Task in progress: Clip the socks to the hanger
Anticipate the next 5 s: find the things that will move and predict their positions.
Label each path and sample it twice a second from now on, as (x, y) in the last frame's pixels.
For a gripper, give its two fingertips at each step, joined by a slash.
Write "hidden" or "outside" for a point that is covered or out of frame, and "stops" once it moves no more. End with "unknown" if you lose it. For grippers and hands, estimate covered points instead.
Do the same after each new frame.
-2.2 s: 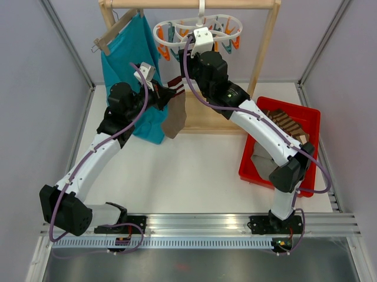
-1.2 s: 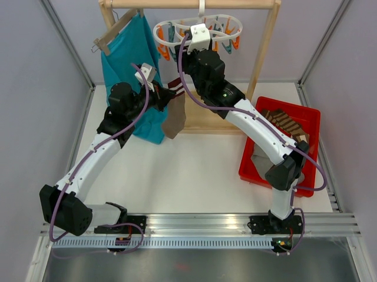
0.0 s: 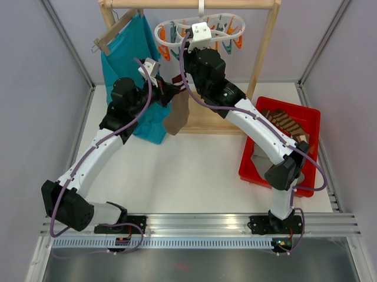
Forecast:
brown sock with maroon cuff: (178, 107) (187, 105) (185, 99) (187, 99) (188, 99) (188, 98) (188, 98) (188, 97) (188, 95) (188, 93) (188, 91)
robot's left gripper: (180, 87)/(180, 87) (189, 85)/(189, 85) (185, 78)/(185, 78) (186, 77)/(186, 77) (187, 78)/(187, 78) (188, 77)/(188, 77) (188, 76)/(188, 76) (188, 75)/(188, 75) (187, 73)/(187, 73) (187, 71)/(187, 71) (186, 70)/(189, 71)
robot's right gripper: (186, 50)/(192, 48) (187, 50)/(192, 49) (188, 50)/(193, 49) (188, 50)/(193, 50) (188, 50)/(193, 50) (188, 50)/(193, 50) (188, 50)/(193, 50) (188, 50)/(193, 50) (188, 50)/(193, 50) (188, 50)/(193, 50) (182, 53)/(203, 50)

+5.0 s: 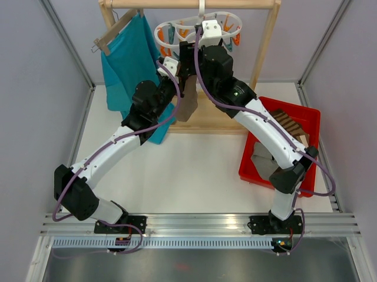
brown sock with maroon cuff: (188, 92) (200, 78) (194, 85) (197, 85) stops
robot's left gripper: (187, 70)/(188, 71) (185, 73)/(196, 78) (182, 80)/(196, 85) (184, 85)/(199, 90) (184, 83)/(199, 88) (184, 83)/(199, 88) stops
robot's right gripper: (181, 53)/(202, 50) (211, 63)/(235, 63) (276, 95)/(293, 105) (274, 116)/(287, 124) (277, 105)/(286, 110) (275, 111)/(283, 115) (273, 115)/(283, 120) (274, 121)/(277, 123) (273, 126)/(276, 127) (274, 111)/(280, 114) (270, 112)/(277, 115)

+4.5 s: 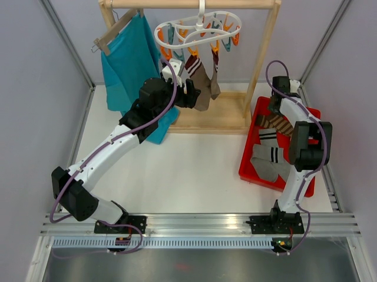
robot's left gripper: (185, 86)/(200, 91) (184, 86)/(198, 91) (183, 86)/(198, 91) (185, 87)/(199, 92) (185, 87)/(200, 92) (186, 87)/(200, 92) (186, 87)/(200, 92) (190, 86)/(204, 92) (224, 93)/(236, 101) (254, 107)/(266, 114) (266, 111)/(279, 117)
robot's right gripper: (274, 111)/(280, 114) (270, 112)/(277, 115) (272, 114)/(273, 115) (273, 115)/(273, 115) (275, 110)/(276, 111) (269, 113)/(276, 116) (273, 115)/(273, 115) (276, 109)/(276, 109) (285, 94)/(285, 94) (284, 100)/(284, 100) (281, 100)/(281, 100)

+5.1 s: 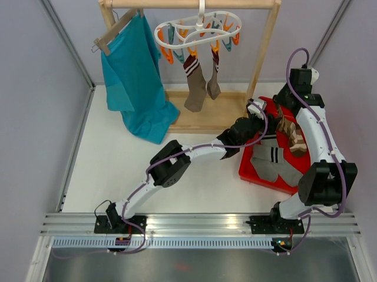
brown and tan striped sock: (290, 126) (289, 126) (288, 125) (284, 122) (275, 118) (279, 121) (279, 121) (279, 121) (279, 121) (272, 117) (258, 109)
robot's left gripper: (267, 111)/(280, 117) (269, 106)/(282, 111) (266, 107)/(280, 111) (269, 106)/(276, 107) (268, 111)/(268, 111) (266, 105)/(275, 107) (270, 97)/(279, 99) (268, 102)/(277, 104) (269, 103)/(275, 104) (271, 104)/(271, 104) (259, 99)/(259, 99)
robot's right gripper: (281, 100)/(281, 100) (280, 100)/(280, 100) (278, 100)/(278, 100) (277, 99)/(277, 99) (279, 97)/(279, 97) (279, 97)/(279, 97) (278, 96)/(278, 96) (278, 97)/(278, 97) (278, 97)/(278, 97) (277, 97)/(278, 97) (285, 74)/(294, 81)

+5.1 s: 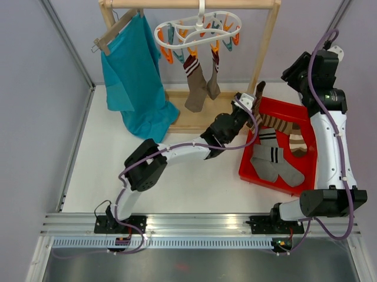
brown and tan striped sock: (256, 109) (234, 105) (215, 107) (212, 108) (209, 109) (208, 110) (208, 110) (212, 110) (218, 104) (220, 97) (220, 94)
white oval clip hanger: (198, 32) (198, 32) (198, 32) (198, 32) (198, 32) (198, 32) (197, 32) (198, 31) (204, 30) stops
robot's left gripper: (258, 97)/(258, 97) (230, 81)/(230, 81) (214, 94)/(214, 94) (208, 97)/(208, 97) (207, 98)/(207, 98) (207, 98)/(207, 98) (208, 99)/(208, 99) (213, 99)/(213, 99) (220, 90)/(220, 90) (222, 83)/(222, 83) (223, 80)/(223, 80)
robot's right gripper: (286, 72)/(295, 79) (273, 59)/(284, 63) (236, 54)/(247, 54) (224, 55)/(236, 53) (220, 50)/(233, 48) (220, 42)/(233, 39) (222, 41)/(230, 39) (223, 42)/(229, 41) (228, 43)/(233, 42) (228, 45)/(233, 45) (228, 46)/(233, 45)

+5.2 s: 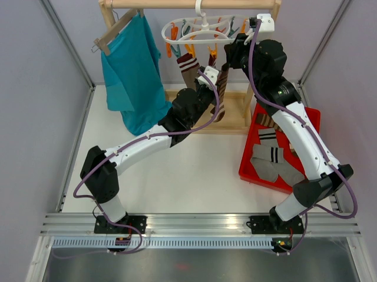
robot's left gripper: (223, 79)/(223, 79) (223, 76)/(223, 76) (223, 76)/(223, 76) (224, 77)/(224, 77) (225, 75)/(225, 75) (226, 74)/(226, 74) (226, 75)/(226, 75) (226, 75)/(226, 75) (227, 73)/(227, 73) (226, 72)/(226, 72) (224, 71)/(224, 71)
robot's right gripper: (228, 46)/(233, 45) (227, 46)/(233, 46) (228, 44)/(233, 45) (227, 44)/(233, 45) (226, 46)/(231, 46) (226, 46)/(231, 46) (226, 46)/(231, 46) (226, 46)/(231, 46) (226, 46)/(231, 46) (222, 50)/(236, 51) (230, 53)/(251, 55)

